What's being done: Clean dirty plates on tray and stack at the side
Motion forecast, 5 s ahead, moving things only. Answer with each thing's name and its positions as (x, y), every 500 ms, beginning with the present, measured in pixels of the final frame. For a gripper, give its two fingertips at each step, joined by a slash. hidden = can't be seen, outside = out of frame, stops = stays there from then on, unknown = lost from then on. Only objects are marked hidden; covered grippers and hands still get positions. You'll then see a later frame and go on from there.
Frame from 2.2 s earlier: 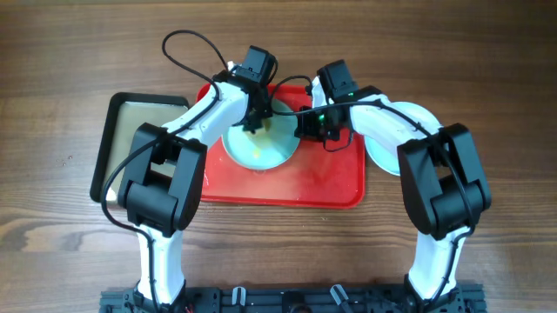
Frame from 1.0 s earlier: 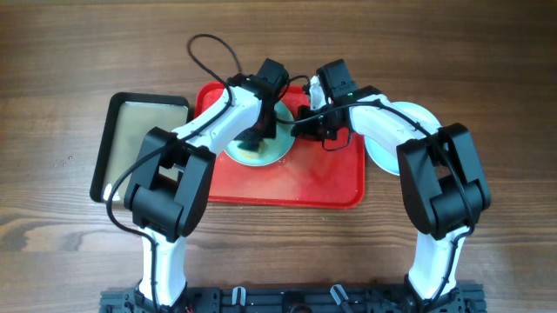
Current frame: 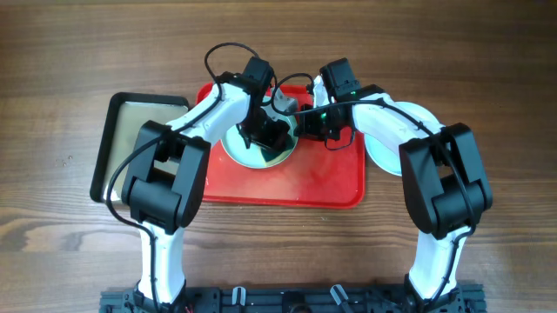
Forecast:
light blue plate: (259, 133) (257, 130) (255, 129) (254, 129) (258, 152) (246, 143) (238, 138) (237, 143) (239, 139) stops
green and yellow sponge: (274, 152) (259, 119) (257, 123) (255, 126) (250, 148) (254, 134) (252, 125) (248, 145) (245, 148) (244, 140) (239, 140)
robot's left gripper: (283, 148)/(283, 148) (254, 106)/(254, 106) (267, 159)/(267, 159) (267, 119)/(267, 119) (240, 136)/(241, 136) (261, 121)/(261, 121) (245, 116)/(245, 115) (237, 126)/(237, 126) (254, 149)/(254, 149) (220, 119)/(220, 119) (273, 149)/(273, 149)
robot's right gripper: (295, 133)/(296, 133) (295, 130)/(295, 130) (291, 134)/(291, 134) (293, 131)/(293, 131) (293, 135)/(293, 135) (294, 134)/(294, 135) (270, 138)/(282, 139) (272, 143)/(272, 143) (277, 140)/(277, 140) (274, 139)/(275, 140) (281, 137)/(282, 137)

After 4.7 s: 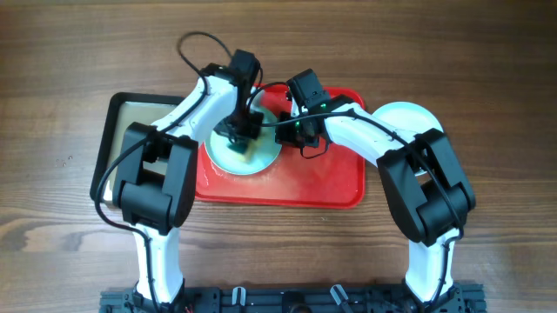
light blue plate: (243, 139) (242, 139) (242, 138) (244, 136) (245, 142) (273, 139) (318, 111) (329, 102) (330, 102) (319, 124) (359, 135)
green and yellow sponge: (242, 147) (237, 136) (242, 134) (263, 146) (224, 121) (203, 107) (218, 111) (231, 111) stops
robot's left gripper: (249, 141)/(249, 141) (267, 109)/(267, 109) (211, 134)/(211, 134) (266, 137)/(266, 137) (220, 103)/(220, 103) (197, 90)/(197, 89) (218, 97)/(218, 97) (227, 96)/(227, 96) stops
robot's right gripper: (279, 139)/(279, 139) (285, 132)/(285, 132) (274, 141)/(274, 141) (280, 137)/(280, 137) (279, 139)/(279, 139) (318, 138)/(318, 138) (354, 110)/(354, 110) (355, 102)/(356, 102) (355, 102)/(356, 102) (352, 104)/(352, 104) (386, 119)/(387, 119)

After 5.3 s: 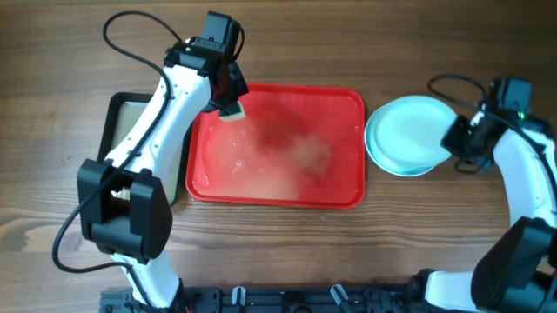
green and yellow sponge: (231, 111) (161, 128) (147, 139) (145, 147) (143, 143) (143, 143) (143, 143) (143, 143) hidden (143, 143) (143, 143)
robot's left gripper: (227, 95)/(227, 95) (158, 112)/(158, 112) (152, 134)/(158, 133) (122, 114)/(165, 105) (112, 100)/(157, 88) (112, 100)/(157, 88) (112, 100)/(157, 88) (112, 100)/(157, 88) (108, 68)/(162, 60) (142, 157)/(186, 155) (145, 167)/(189, 164)
robot's right gripper: (453, 146)/(453, 146) (382, 124)/(406, 134) (327, 124)/(357, 128) (329, 114)/(362, 115) (365, 117)/(410, 110) (391, 114)/(445, 103) (371, 171)/(414, 158) stops

